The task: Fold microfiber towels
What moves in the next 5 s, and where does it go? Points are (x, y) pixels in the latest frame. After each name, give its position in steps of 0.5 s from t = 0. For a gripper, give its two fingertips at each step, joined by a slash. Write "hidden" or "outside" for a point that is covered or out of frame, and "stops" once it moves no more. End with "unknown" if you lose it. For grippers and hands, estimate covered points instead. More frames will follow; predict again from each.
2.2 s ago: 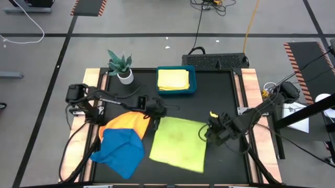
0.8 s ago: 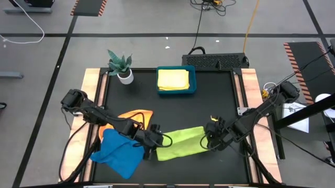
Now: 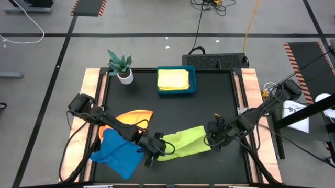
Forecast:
left gripper: (159, 156)/(160, 154) (159, 157)/(160, 154) (162, 156)/(163, 151) (166, 152)/(168, 147) (170, 149)/(172, 143) (170, 142)/(172, 137) (169, 135)/(170, 130) (171, 128)/(171, 124) stops
right gripper: (209, 140)/(208, 139) (208, 144)/(206, 139) (205, 144)/(203, 138) (199, 142)/(199, 137) (194, 140)/(194, 135) (197, 136)/(196, 131) (201, 131)/(200, 126) (202, 127)/(200, 123) stops

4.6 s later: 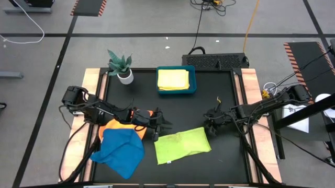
lime green microfiber towel: (183, 146) (183, 146) (183, 146) (183, 146) (183, 146) (183, 146) (183, 146) (182, 145) (180, 144) (177, 143) (175, 142)
left gripper: (173, 128)/(173, 124) (173, 128)/(173, 124) (173, 128)/(173, 124) (173, 129)/(173, 124) (172, 129)/(173, 125) (171, 131)/(172, 126) (172, 130)/(173, 125) (174, 130)/(175, 125) (180, 130)/(182, 124) (191, 130)/(191, 123) (191, 126)/(191, 124)
right gripper: (201, 126)/(200, 122) (200, 126)/(199, 122) (200, 126)/(199, 122) (200, 126)/(199, 122) (200, 127)/(199, 123) (203, 129)/(200, 125) (202, 130)/(200, 126) (200, 128)/(199, 126) (196, 126)/(196, 124) (193, 125)/(192, 123) (192, 125)/(191, 123)

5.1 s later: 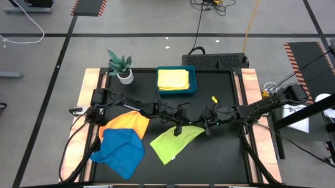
lime green microfiber towel: (174, 142) (173, 141) (172, 138) (172, 132) (173, 125) (173, 124) (172, 126) (174, 122) stops
left gripper: (191, 125)/(191, 124) (189, 125)/(189, 123) (188, 122)/(188, 121) (185, 118)/(185, 117) (180, 116)/(180, 114) (177, 115)/(177, 114) (175, 114)/(175, 112) (175, 111)/(175, 110) stops
right gripper: (192, 125)/(191, 123) (197, 130)/(194, 123) (195, 129)/(197, 122) (196, 124)/(198, 117) (194, 119)/(197, 111) (192, 117)/(195, 108) (193, 118)/(193, 109) (187, 124)/(184, 114) (184, 124)/(183, 114) (183, 126)/(184, 116) (183, 127)/(184, 117)

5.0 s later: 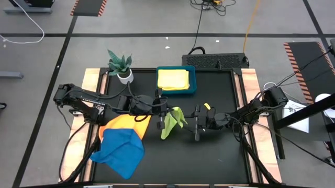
lime green microfiber towel: (173, 121) (173, 121) (173, 118) (173, 117) (172, 115) (170, 113) (171, 114) (172, 126) (172, 137) (173, 148) (171, 130)
left gripper: (174, 110)/(174, 109) (174, 110)/(174, 109) (173, 106)/(172, 104) (172, 106)/(171, 104) (171, 105)/(171, 104) (171, 103)/(170, 102) (171, 103)/(170, 101) (169, 113)/(168, 111) (166, 122)/(167, 121) (164, 132)/(165, 131) (165, 112)/(165, 111)
right gripper: (183, 127)/(184, 117) (183, 126)/(184, 118) (184, 124)/(187, 122) (183, 123)/(187, 117) (182, 122)/(186, 113) (179, 119)/(184, 112) (184, 120)/(186, 118) (187, 127)/(189, 124) (191, 134)/(192, 131) (194, 140)/(195, 138) (191, 119)/(192, 117)

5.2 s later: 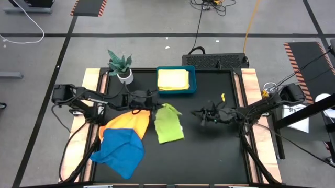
lime green microfiber towel: (169, 124) (169, 124) (169, 121) (169, 118) (169, 117) (169, 117) (168, 117) (168, 118) (168, 123) (169, 128) (162, 137)
left gripper: (164, 107)/(164, 105) (165, 109)/(164, 107) (165, 105)/(165, 103) (166, 101)/(165, 100) (166, 100)/(166, 99) (166, 101)/(166, 99) (166, 101)/(166, 100) (165, 104)/(164, 102) (162, 112)/(162, 110) (159, 120)/(159, 119) (156, 128)/(156, 126)
right gripper: (191, 113)/(191, 111) (187, 118)/(187, 115) (181, 112)/(183, 108) (176, 107)/(179, 102) (174, 106)/(178, 99) (175, 106)/(178, 99) (176, 107)/(178, 100) (179, 110)/(180, 108) (184, 120)/(184, 118) (188, 130)/(188, 128) (188, 140)/(188, 138)

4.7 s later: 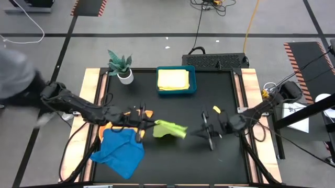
lime green microfiber towel: (170, 130) (157, 142) (162, 118) (161, 116) (160, 115) (159, 114) (159, 115) (166, 132) (171, 139) (170, 133) (170, 128)
left gripper: (158, 124)/(158, 122) (154, 131)/(154, 129) (158, 109)/(158, 107) (158, 105)/(157, 104) (158, 102)/(157, 101) (158, 101)/(157, 100) (158, 104)/(157, 102) (156, 121)/(156, 119) (157, 127)/(157, 125) (161, 119)/(161, 118) (164, 111)/(164, 110)
right gripper: (189, 134)/(190, 133) (187, 144)/(187, 142) (174, 125)/(175, 116) (170, 123)/(173, 113) (165, 120)/(171, 110) (164, 119)/(169, 110) (166, 119)/(168, 115) (178, 133)/(179, 131) (185, 137)/(185, 135) (184, 129)/(184, 127) (183, 120)/(183, 118)

